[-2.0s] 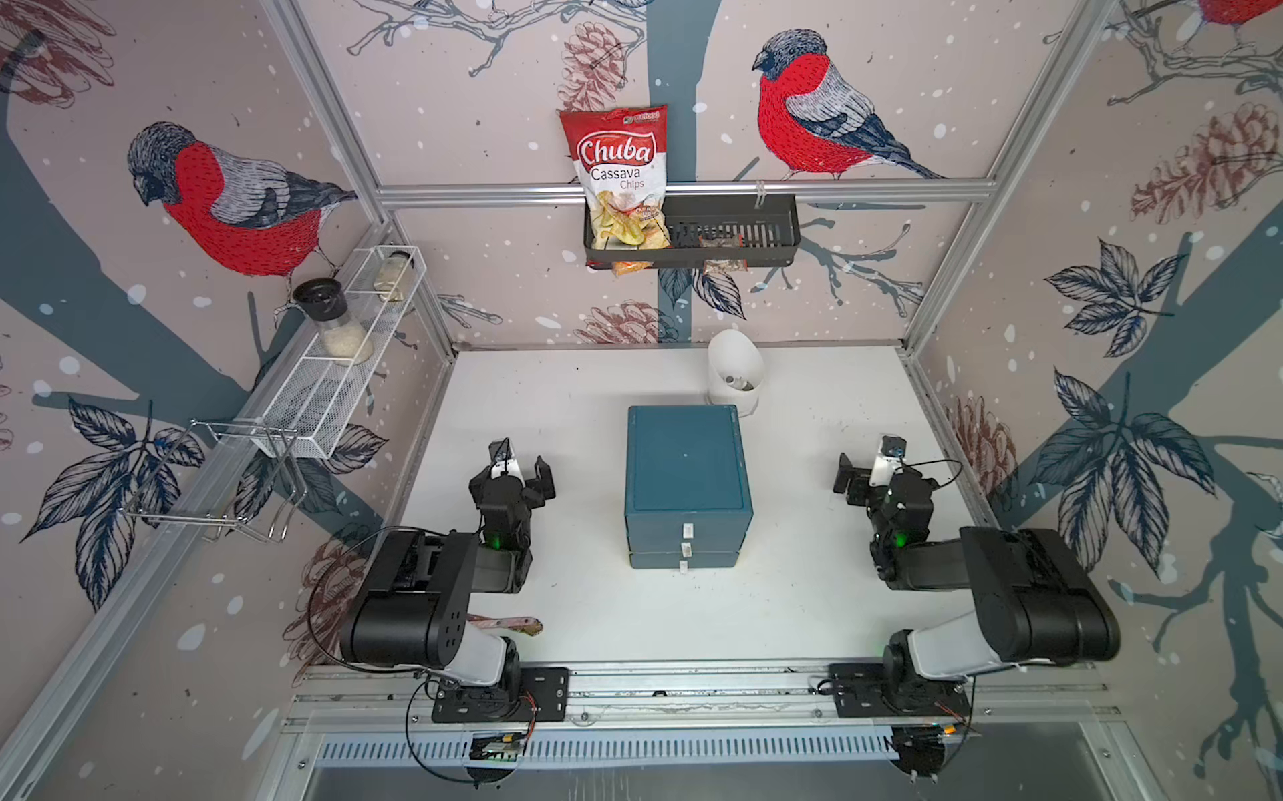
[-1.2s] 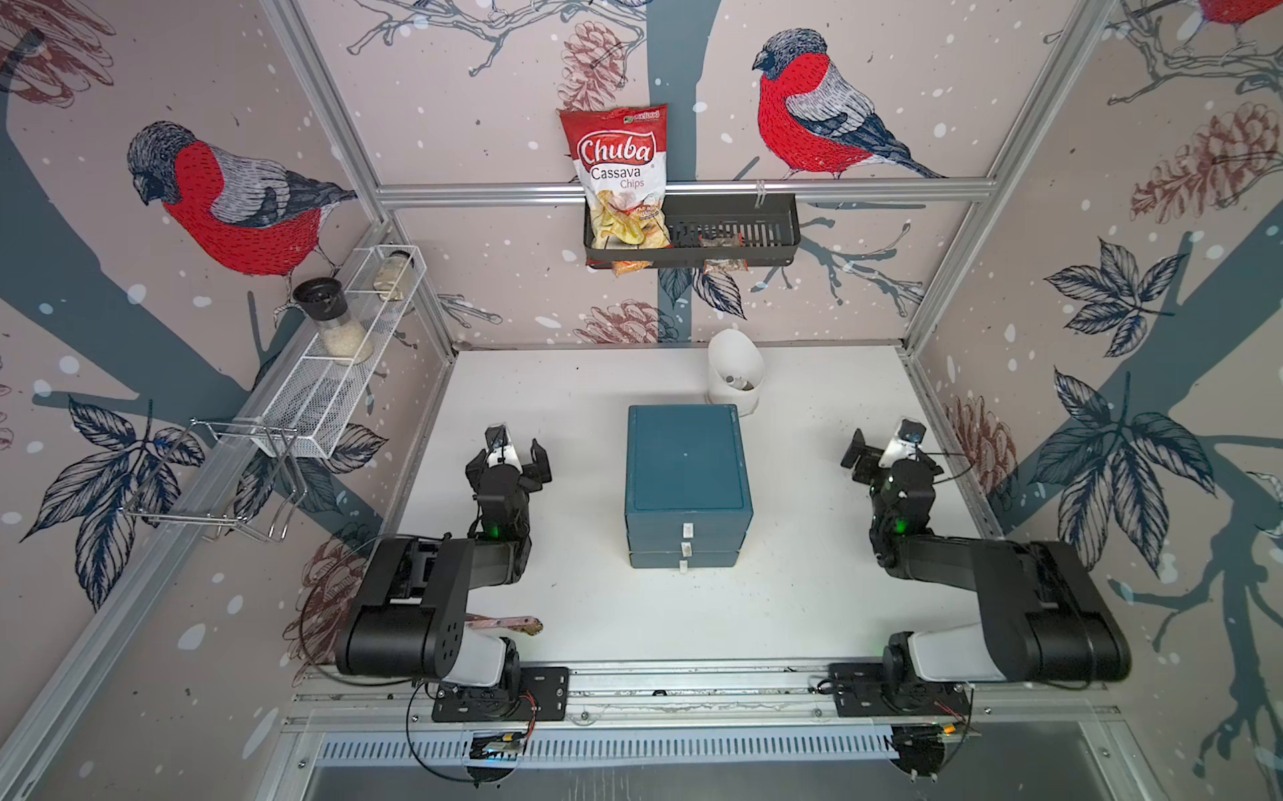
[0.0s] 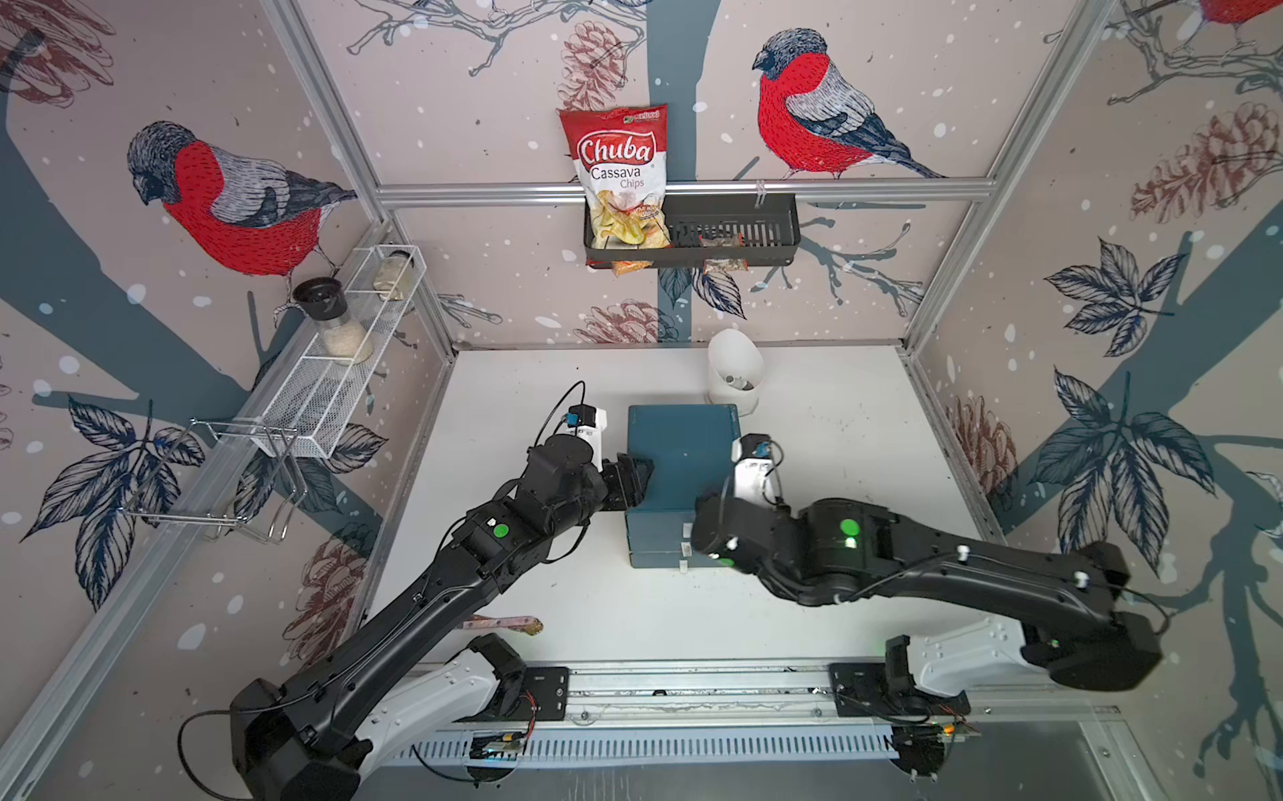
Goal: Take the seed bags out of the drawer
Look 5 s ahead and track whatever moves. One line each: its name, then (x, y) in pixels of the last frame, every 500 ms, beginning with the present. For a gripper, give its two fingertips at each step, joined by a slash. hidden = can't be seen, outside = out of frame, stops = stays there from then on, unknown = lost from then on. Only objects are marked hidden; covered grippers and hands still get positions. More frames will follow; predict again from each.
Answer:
teal drawer cabinet: (688, 483) (687, 481) (686, 474) (693, 470) (697, 467) (684, 461) stops
teal top drawer: (688, 475) (687, 472) (686, 464) (692, 465) (695, 480) (690, 490) (684, 494) (688, 512) (690, 522) stops
orange seed bag: hidden hidden hidden hidden (702, 485) (698, 488) (692, 494) (695, 509) stops
robot's left gripper: (621, 465)/(652, 462) (625, 475)/(653, 473) (627, 476)/(649, 475) (634, 469)/(647, 468) (634, 467)/(643, 465) (616, 486)/(648, 475) (612, 467)/(635, 458) (616, 449)/(633, 443) (621, 439)/(636, 435) (623, 433)/(638, 431) (608, 429)/(640, 426)
robot's right gripper: (698, 501)/(741, 502) (666, 527)/(699, 527) (676, 518)/(688, 519) (686, 519)/(689, 519) (689, 542)/(692, 542) (719, 531)/(722, 531) (694, 544)/(696, 544) (700, 570)/(703, 570) (685, 577)/(714, 574) (706, 517)/(750, 517) (688, 498)/(731, 499)

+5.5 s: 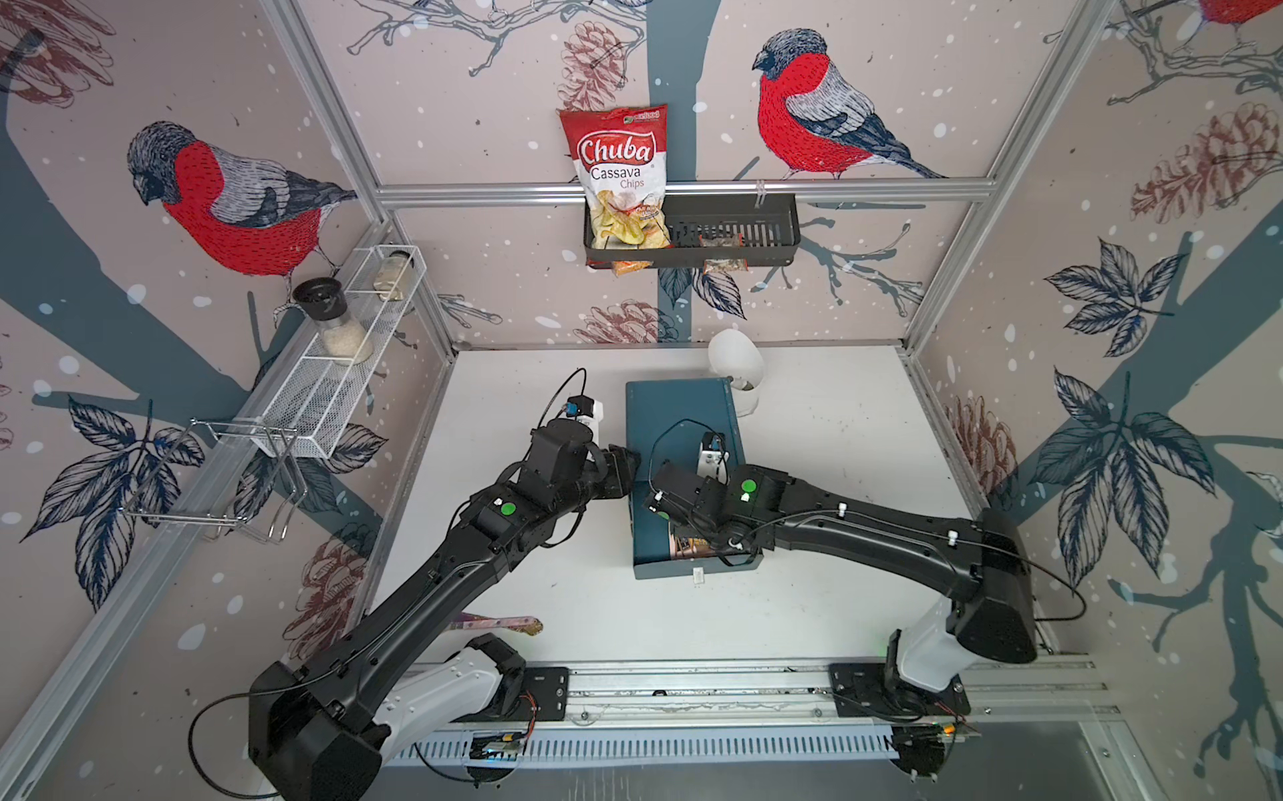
orange seed bag: (698, 517) (687, 517) (676, 518) (668, 518) (668, 517) (671, 518) (696, 526) (753, 516) (815, 504) (861, 496) (853, 497)
robot's right gripper: (681, 507)/(719, 509) (654, 495)/(693, 495) (680, 498)/(718, 501) (672, 496)/(686, 498) (680, 491)/(681, 492) (685, 497)/(687, 497) (707, 512)/(709, 513) (833, 451)/(835, 452) (898, 503)/(899, 505) (886, 498)/(887, 499) (866, 488)/(892, 513)

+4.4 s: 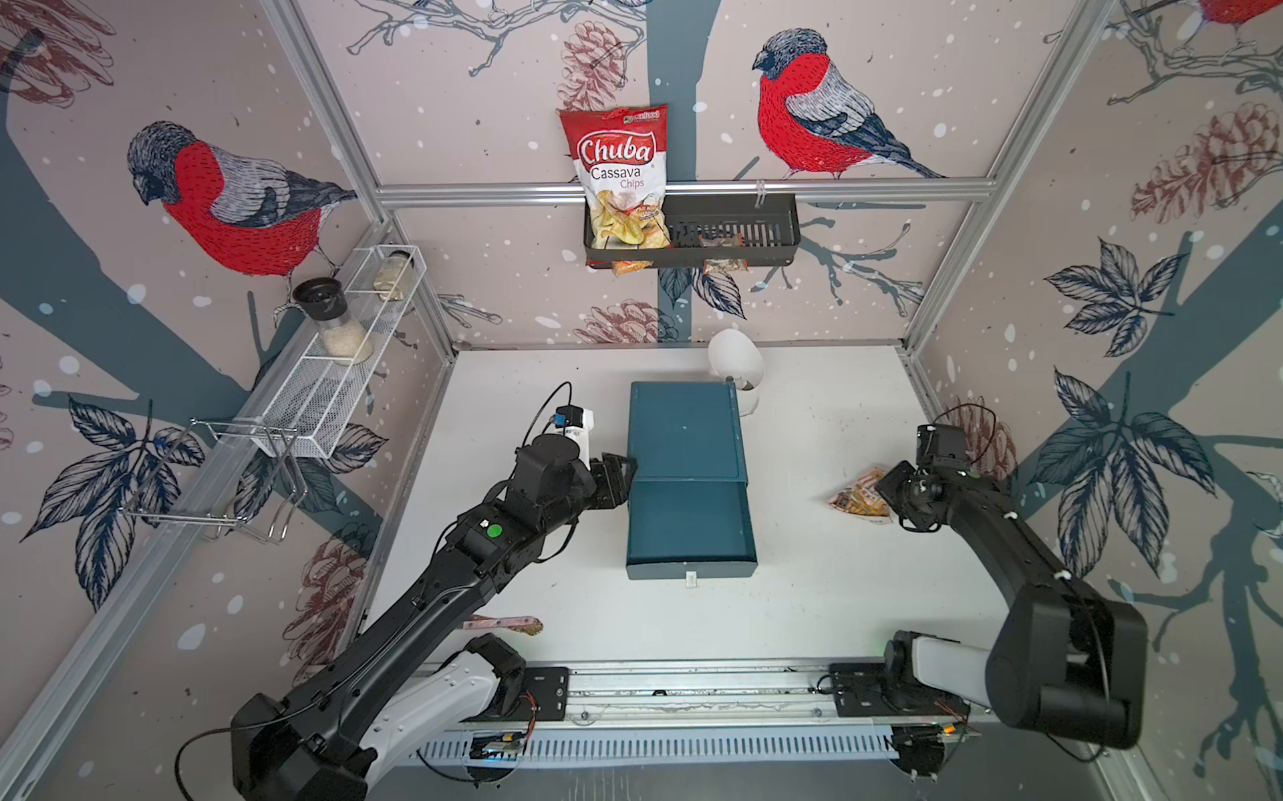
teal top drawer: (690, 525) (690, 525) (690, 525) (690, 525) (690, 525) (689, 509) (688, 487) (687, 469) (686, 456) stops
robot's right gripper: (891, 497)/(892, 498) (870, 494)/(888, 511) (823, 443)/(869, 467) (678, 511)/(719, 502) (690, 610)/(726, 598) (680, 578)/(705, 573) (673, 541)/(693, 539) (674, 515)/(693, 514) (676, 506)/(705, 507) (679, 514)/(721, 515) (691, 498)/(722, 502)

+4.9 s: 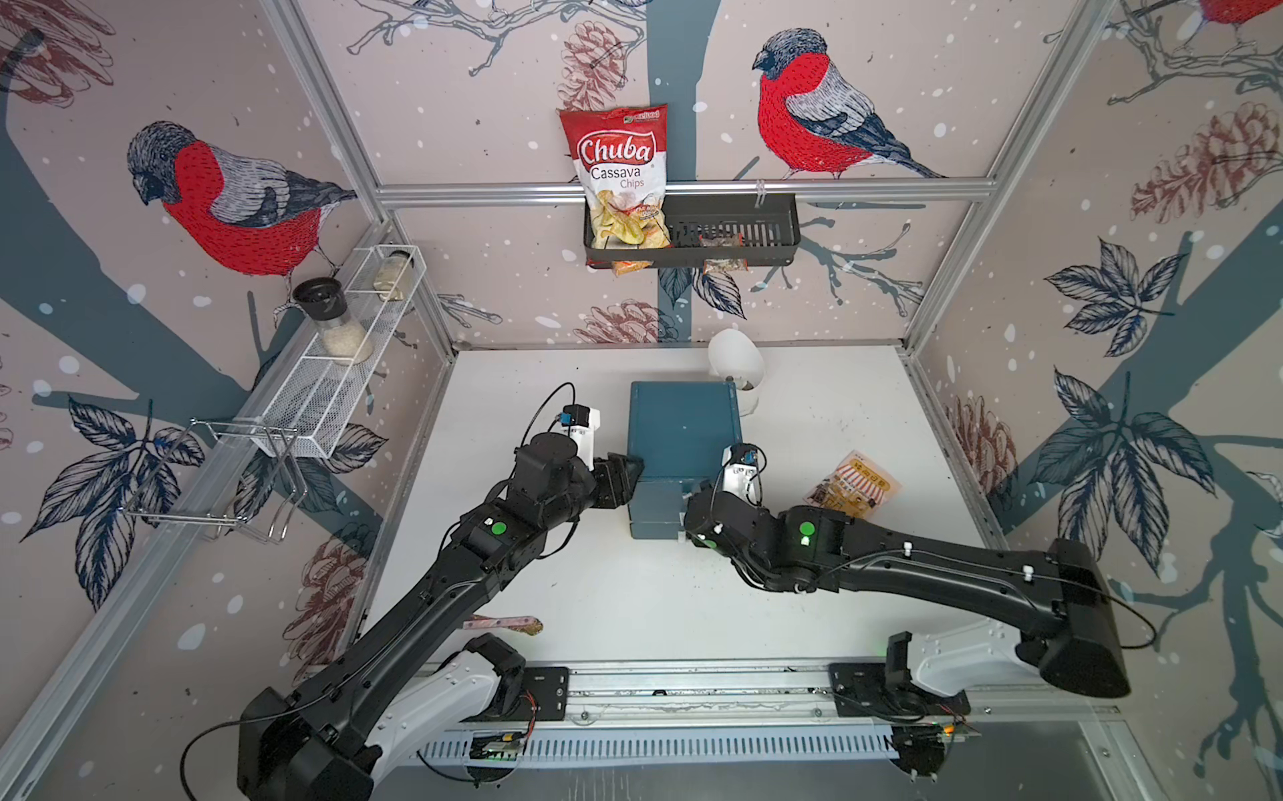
teal middle drawer: (686, 475) (686, 475) (686, 475) (684, 473) (684, 473) (682, 471) (682, 469) (683, 491) (685, 526) (686, 546) (686, 548)
pink flower seed bag: hidden hidden hidden hidden hidden hidden hidden (694, 489) (695, 517) (696, 536) (696, 538)
robot's right gripper: (690, 502)/(723, 506) (690, 506)/(719, 509) (678, 529)/(703, 535) (686, 531)/(698, 535) (685, 519)/(696, 523) (686, 513)/(695, 517) (690, 511)/(691, 511) (686, 534)/(687, 534) (694, 577)/(696, 577) (693, 603)/(694, 603) (671, 584)/(717, 578)

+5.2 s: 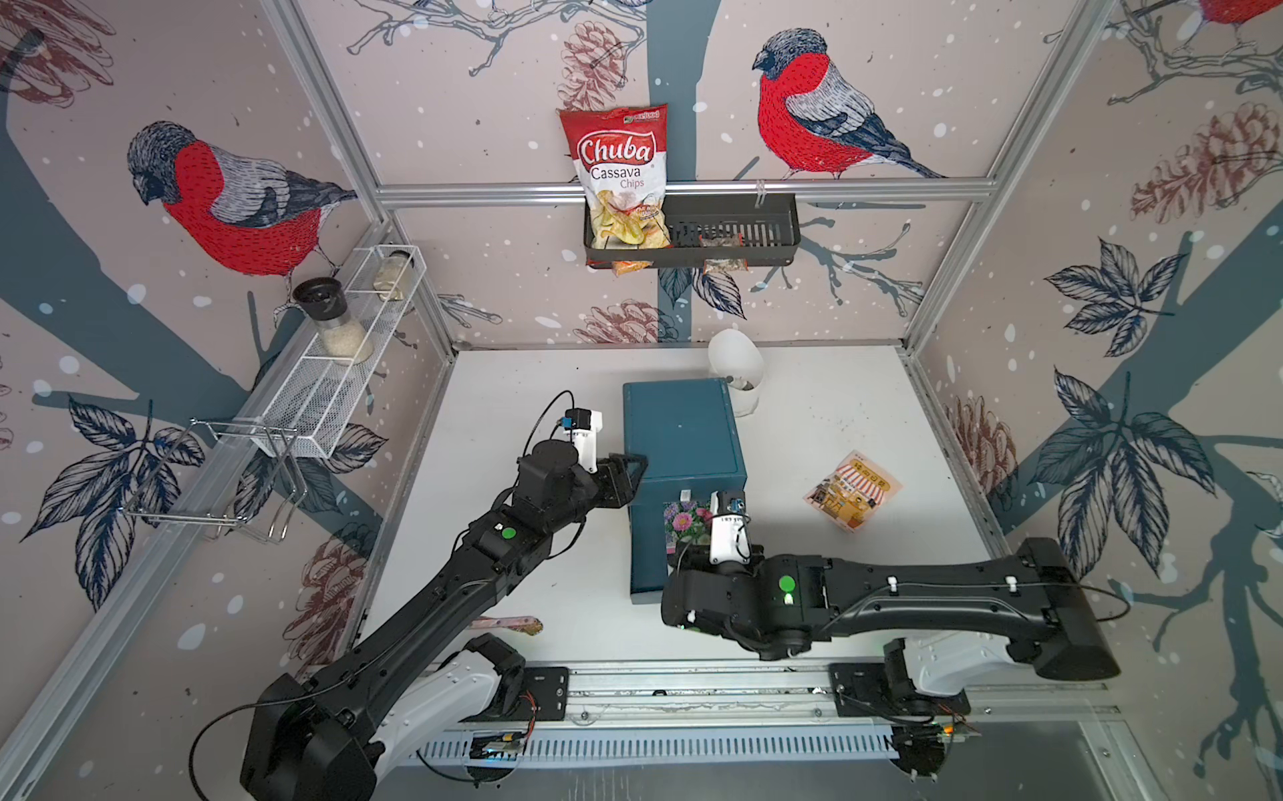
robot's right gripper: (678, 547)/(725, 546) (667, 527)/(712, 527) (656, 517)/(696, 519) (680, 528)/(720, 532) (664, 536)/(698, 538) (652, 525)/(688, 527) (664, 529)/(697, 531) (647, 524)/(681, 525) (679, 521)/(715, 524) (734, 522)/(751, 524) (739, 528)/(742, 528)

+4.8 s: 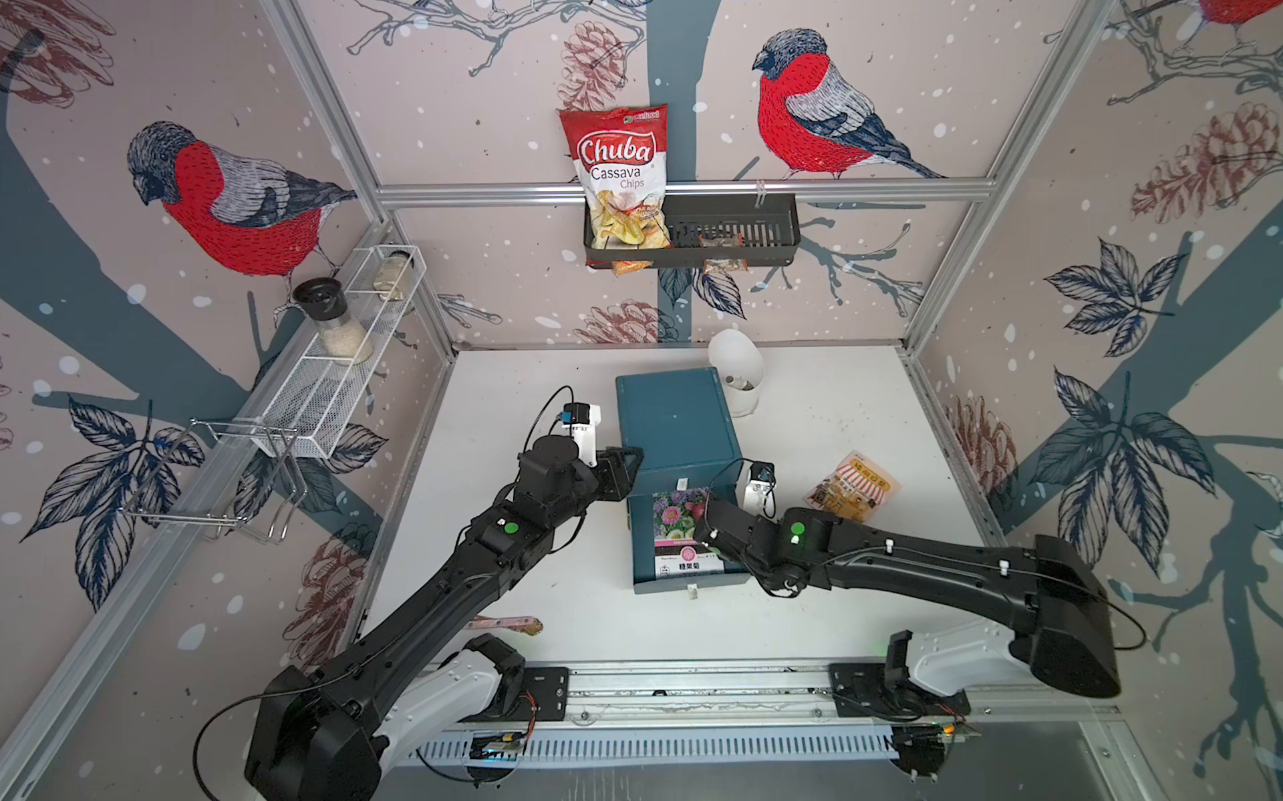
pink flower seed bag: (686, 533) (686, 533) (684, 533) (670, 534) (664, 533) (667, 530) (668, 527) (670, 528) (717, 529) (792, 529) (867, 529)
robot's right gripper: (737, 526)/(743, 527) (732, 528)/(757, 531) (680, 530)/(721, 530) (667, 530)/(707, 532) (656, 520)/(694, 524) (666, 520)/(693, 524) (673, 522)/(675, 523) (671, 515)/(673, 515) (691, 521)/(693, 522) (801, 519)/(802, 519) (891, 522)/(892, 524)

